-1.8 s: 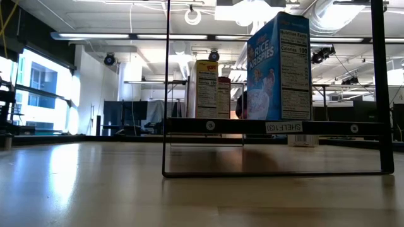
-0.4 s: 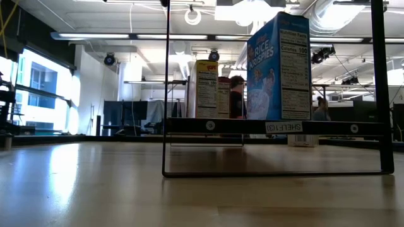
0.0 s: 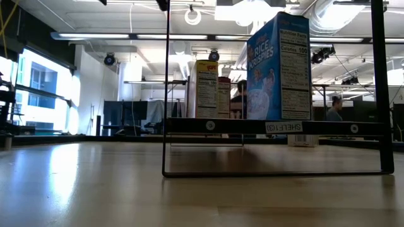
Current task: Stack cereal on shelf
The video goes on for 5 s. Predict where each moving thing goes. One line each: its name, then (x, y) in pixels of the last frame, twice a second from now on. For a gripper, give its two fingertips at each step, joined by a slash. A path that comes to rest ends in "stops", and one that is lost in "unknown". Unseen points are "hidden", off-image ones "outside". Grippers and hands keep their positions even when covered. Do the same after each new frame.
blue Rice Krispies box: hidden hidden hidden hidden hidden hidden hidden (206, 0) (199, 0) (199, 0) (192, 0)
robot's left gripper: outside outside outside outside outside outside outside outside (193, 5)/outside (199, 5)/outside (190, 8)/outside

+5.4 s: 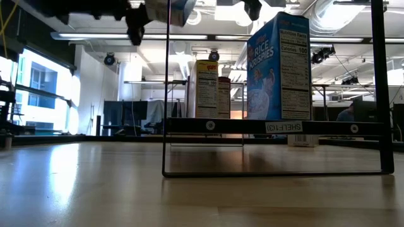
blue Rice Krispies box: (179, 0) (167, 4) (166, 17) (172, 37) (193, 58) (199, 64) (192, 61) (192, 61) (192, 61) (192, 61) (197, 61)
robot's left gripper: (172, 7)/outside (145, 21)/(142, 8) (160, 36)/(156, 19) (165, 65)/(159, 52) (190, 83)/(187, 73) (199, 100)/(195, 91) (198, 107)/(188, 91) (173, 105)/(156, 87) (125, 111)/(106, 86) (119, 71)/(119, 71) (169, 94)/(169, 94)
robot's right gripper: outside outside outside outside/(218, 4) outside/(219, 8) outside/(219, 8) outside/(219, 8) outside/(220, 10) outside/(220, 11) (217, 1)/(222, 19) (219, 3)/(223, 21)

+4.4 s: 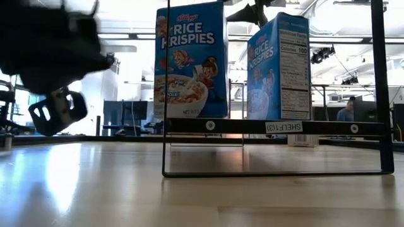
blue Rice Krispies box: (191, 61) (196, 61) (201, 61) (205, 61) stops
yellow Corn Pops box: (302, 137) (302, 137) (302, 137) (302, 137) (302, 137) (302, 137) (302, 137) (302, 137) (306, 138) (322, 139) (367, 142)
robot's left gripper: (104, 69)/(104, 69) (167, 92)/(167, 92) (169, 107)/(169, 107) (176, 118)/(176, 118) (179, 121)/(179, 121) (143, 98)/(143, 98) (156, 66)/(156, 66) (171, 31)/(171, 31) (174, 16)/(174, 16) (169, 1)/(169, 1) outside
robot's right gripper: (217, 2)/(223, 19) (218, 3)/(223, 20) (220, 3)/(224, 21) outside/(224, 17) outside/(224, 18) (255, 57)/(268, 65) (297, 120)/(298, 120) (304, 131)/(304, 131) (306, 139)/(306, 139) (311, 136)/(311, 136) (373, 133)/(373, 133)

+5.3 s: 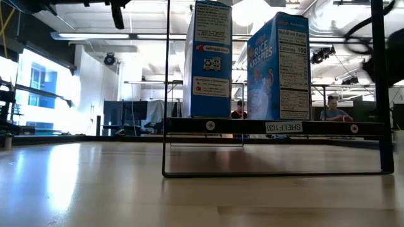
blue Rice Krispies box: (208, 61) (208, 61) (208, 61) (208, 61) (208, 61) (208, 61) (208, 61) (208, 61) (208, 61) (208, 61) (198, 60)
yellow Corn Pops box: (403, 144) hidden hidden hidden hidden hidden hidden hidden (403, 169) (399, 169) (357, 170)
black metal shelf: (273, 87) (273, 87) (273, 87) (273, 87) (273, 87) (273, 87) (273, 87) (273, 87) (273, 87) (273, 87) (264, 87)
robot's left gripper: outside outside outside outside outside outside outside outside outside outside (105, 26)/(105, 26)

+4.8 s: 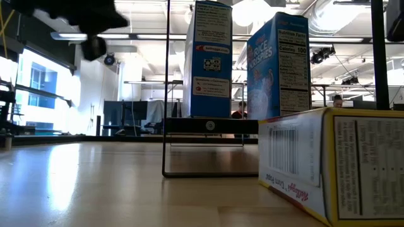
blue Rice Krispies box: (208, 61) (183, 57) (182, 57) (181, 57) (182, 59) (184, 60) (181, 61) (174, 62) stops
yellow Corn Pops box: (393, 169) (304, 171) (268, 172) (261, 170) (243, 165) (236, 163) (236, 163) (236, 163) (236, 163) (236, 163) (135, 164)
black metal shelf: (273, 87) (251, 87) (242, 87) (241, 87) (239, 87) (238, 87) (235, 87) (231, 87) stops
blue Rice Krispies box: (279, 69) (270, 67) (268, 65) (266, 65) (263, 66) (263, 66) (260, 67) (255, 69) stops
robot's left gripper: (131, 22)/(131, 22) (72, 45)/(72, 45) (67, 53)/(67, 53) (58, 53)/(58, 53) (73, 55)/(73, 55) (81, 51)/(81, 51) (86, 51)/(86, 51) (86, 51)/(86, 51) (86, 51)/(86, 51) (85, 51)/(85, 51) (79, 50)/(79, 50)
robot's right gripper: outside (374, 173)/(374, 173) outside outside (378, 112)/(378, 112) outside (331, 112)/(331, 112) (324, 63)/(324, 63) (252, 13)/(252, 13) (276, 81)/(276, 81) (253, 110)/(253, 110)

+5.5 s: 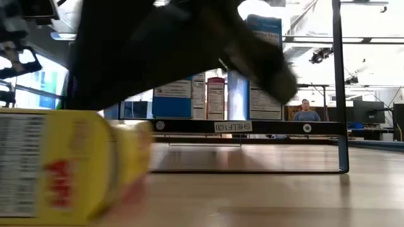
yellow Corn Pops box: (9, 165) (13, 159) (13, 159) (7, 150) (5, 145) (8, 144) (11, 144) (26, 143) (88, 142) (101, 140) (111, 139)
robot's left gripper: (2, 32)/(2, 32) outside outside outside (15, 124)/(15, 124) (29, 76)/(29, 76) outside outside (102, 132)/(102, 132) (124, 98)/(124, 98) (98, 105)/(98, 105)
robot's right gripper: (83, 107)/(83, 107) outside outside outside outside outside outside (312, 33)/(312, 33) (273, 38)/(273, 38) (244, 26)/(244, 26) (193, 32)/(193, 32)

